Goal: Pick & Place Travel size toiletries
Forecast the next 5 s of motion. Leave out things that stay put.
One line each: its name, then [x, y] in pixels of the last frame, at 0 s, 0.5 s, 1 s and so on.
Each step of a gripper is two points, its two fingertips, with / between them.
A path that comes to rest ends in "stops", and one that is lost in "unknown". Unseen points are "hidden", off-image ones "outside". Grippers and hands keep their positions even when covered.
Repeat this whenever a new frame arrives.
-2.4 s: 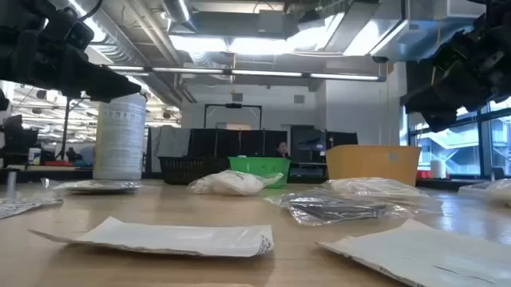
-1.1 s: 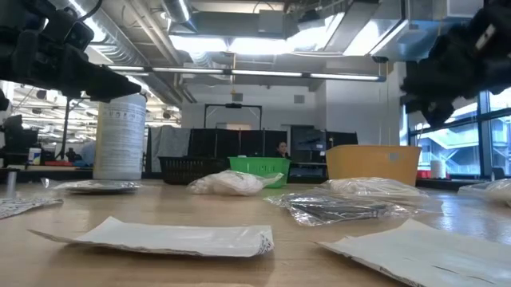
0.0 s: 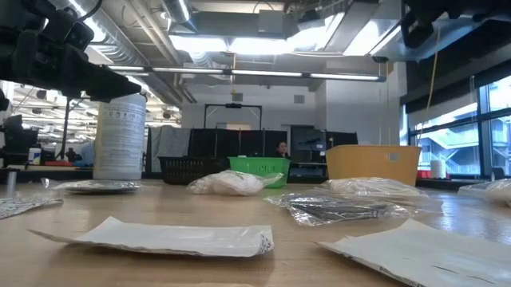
clear bag of cotton swabs: [378, 192] [378, 192] [378, 192] [378, 192] [377, 191] [376, 189] [375, 187] [375, 173] [362, 117] [361, 94] [360, 71]
robot's left gripper: [139, 90]/[126, 84] [139, 90]/[126, 84] [139, 88]/[127, 84] [141, 57]/[128, 43] [144, 62]/[134, 48] stops
robot's right gripper: outside [400, 38]/[393, 50] [401, 109]/[392, 110] [383, 124]/[370, 119] [400, 163]/[378, 153] [392, 204]/[377, 190] [382, 203]/[380, 200] [383, 180]/[380, 178] [362, 87]/[360, 87] [349, 36]/[350, 36] [353, 52]/[355, 50]

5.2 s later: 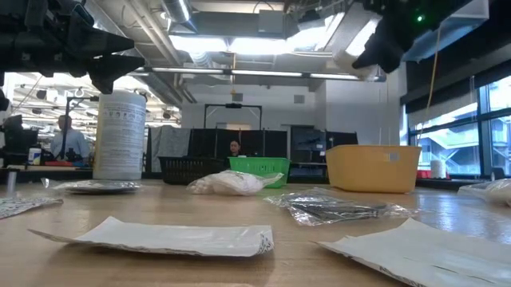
clear bag of cotton swabs: [359, 62] [366, 99] [370, 128] [371, 146] hidden hidden hidden hidden hidden hidden hidden
robot's left gripper: [143, 63]/[134, 48] [143, 63]/[134, 48] [143, 63]/[134, 48] [143, 63]/[134, 48] [143, 63]/[134, 48] [144, 66]/[133, 49] [145, 59]/[134, 41] [154, 60]/[147, 47] [157, 62]/[149, 51] [131, 86]/[108, 73] [101, 118]/[73, 109]
robot's right gripper: [354, 68]/[355, 66] [365, 106]/[366, 105] [369, 120]/[369, 120] [372, 143]/[373, 143] [371, 147]/[373, 146] [366, 139]/[369, 137] [360, 95]/[361, 97] [373, 88]/[374, 89] [385, 100]/[385, 101] stops

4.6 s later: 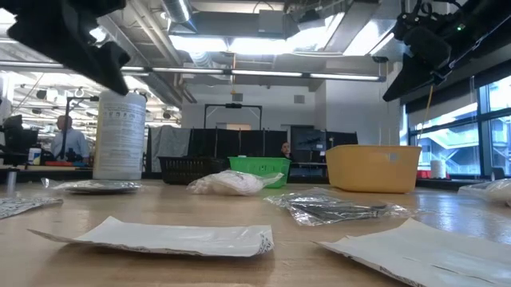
round black mirror in clear wrapper: [97, 187] [97, 187] [97, 187] [97, 187] [97, 187] [97, 187] [100, 186] [106, 181] [120, 160] [147, 121] [171, 96]
robot's left gripper: [124, 94]/[99, 81] [96, 121]/[67, 113] [87, 169]/[60, 179] [102, 179]/[78, 196] [110, 180]/[91, 199] [105, 188]/[91, 202] [98, 193]/[91, 200] [106, 184]/[106, 184] [131, 129]/[131, 130] [156, 78]/[156, 78] [168, 60]/[168, 60]

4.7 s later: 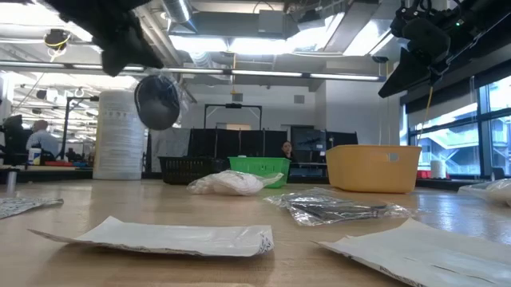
round black mirror in clear wrapper: [159, 101] [179, 93] [191, 102] [188, 128] [191, 137] [194, 146] [197, 155] hidden hidden hidden hidden
robot's left gripper: [161, 65]/[161, 65] [182, 61]/[182, 61] [193, 75]/[193, 75] [193, 102]/[193, 102] [198, 124]/[198, 124] [203, 125]/[203, 125] [203, 124]/[204, 125] [206, 112]/[210, 114] [204, 95]/[207, 93] [189, 111]/[188, 108] [128, 110]/[116, 102]
robot's right gripper: [380, 96]/[380, 96] [379, 96]/[380, 96] [380, 97]/[380, 97] [379, 96]/[379, 97] [379, 96]/[379, 97] [380, 97]/[380, 97] [384, 97]/[384, 98] [395, 96]/[395, 97] [417, 105]/[417, 106] [441, 125]/[441, 126] [432, 123]/[432, 123]

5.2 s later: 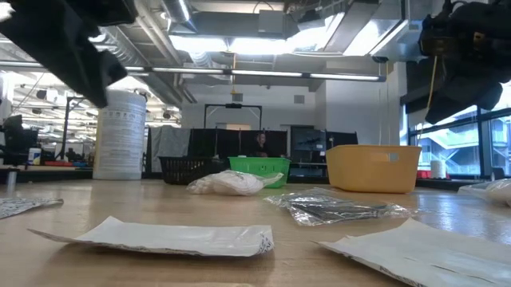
flat white printed sachet: [18, 206] [18, 206] [18, 204] [19, 200] [22, 192] [38, 169] [158, 120] [215, 92] [230, 84] [245, 110] hidden
robot's left gripper: [101, 106]/[82, 93] [16, 152]/outside outside outside outside [37, 180]/[36, 180] [153, 129]/[153, 129] [217, 98]/[217, 98] [227, 92]/[227, 92] [243, 113]/[243, 113] [251, 141]/[251, 141]
robot's right gripper: [429, 121]/[429, 122] [427, 121]/[427, 121] [425, 118]/[425, 119] [424, 117]/[424, 118] [424, 117]/[424, 118] [424, 117]/[424, 118] [424, 117]/[424, 118] [424, 117]/[424, 117] [420, 116]/[420, 116] stops

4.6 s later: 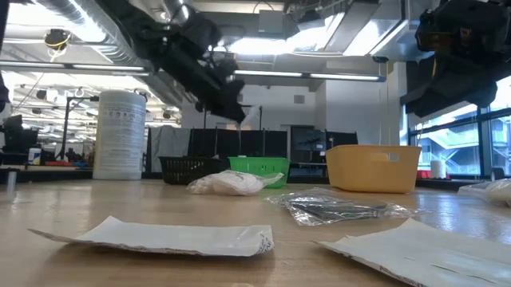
clear bag of white cotton items: [493, 192] [493, 192] [493, 192] [493, 192] [493, 192] [493, 192] [493, 192] [493, 192] [492, 192] [488, 191] [481, 180]
robot's left gripper: [244, 122]/[245, 122] [250, 143]/[251, 144] [248, 143]/[252, 144] [246, 125]/[251, 125] [212, 114]/[213, 113] [173, 130]/[170, 127] stops
robot's right gripper: [417, 114]/[417, 115] [417, 114]/[417, 115] [417, 114]/[417, 115] [423, 117]/[423, 117] [434, 93]/[434, 93] outside outside outside outside outside outside

